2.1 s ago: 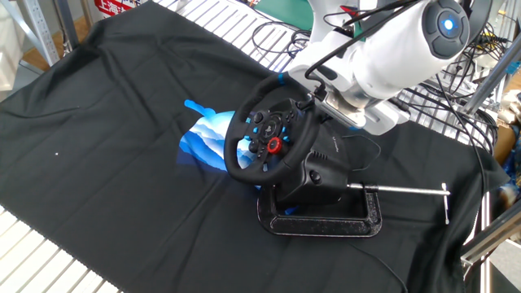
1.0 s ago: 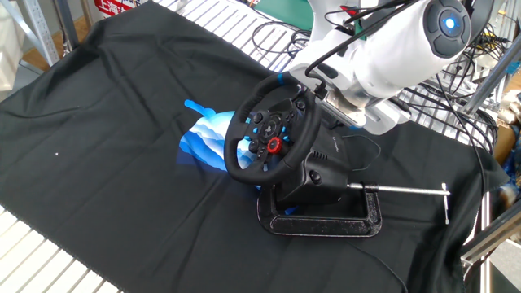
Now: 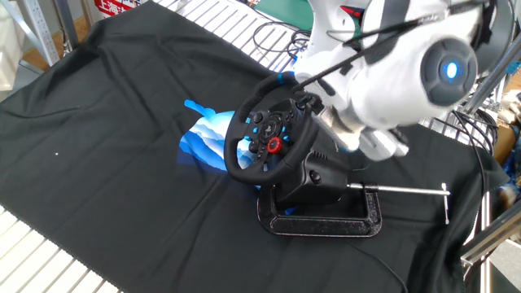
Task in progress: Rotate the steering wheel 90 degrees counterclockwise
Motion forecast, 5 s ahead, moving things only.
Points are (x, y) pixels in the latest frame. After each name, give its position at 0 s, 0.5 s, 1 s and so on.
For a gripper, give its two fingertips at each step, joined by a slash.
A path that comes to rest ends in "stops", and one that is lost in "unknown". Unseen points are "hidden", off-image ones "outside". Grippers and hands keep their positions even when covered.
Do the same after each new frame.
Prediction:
gripper: (303, 105)/(331, 135) (303, 116)/(328, 150) (300, 122)/(325, 156) (294, 127)/(324, 154) (286, 128)/(319, 154) (286, 129)/(318, 154) stops

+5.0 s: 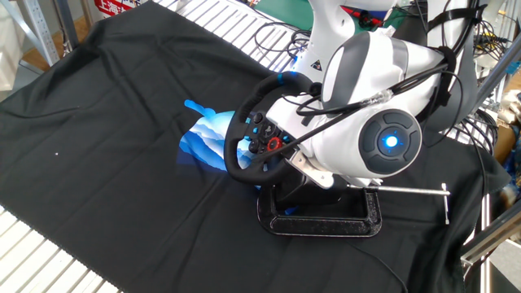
gripper: (284, 132)/(316, 157) (297, 137)/(308, 145) (302, 128)/(313, 137) (304, 125)/(315, 133) (306, 119)/(317, 127) (306, 118)/(317, 126) stops

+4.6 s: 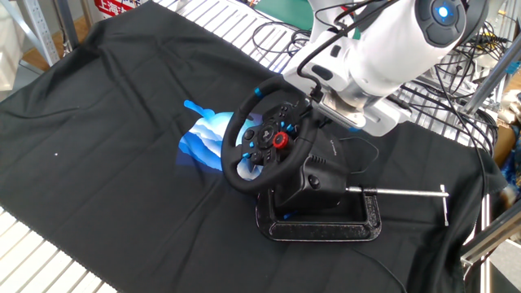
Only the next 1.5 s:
gripper: (305, 115)/(317, 123) (305, 115)/(317, 123) (305, 115)/(317, 123) (296, 104)/(330, 127)

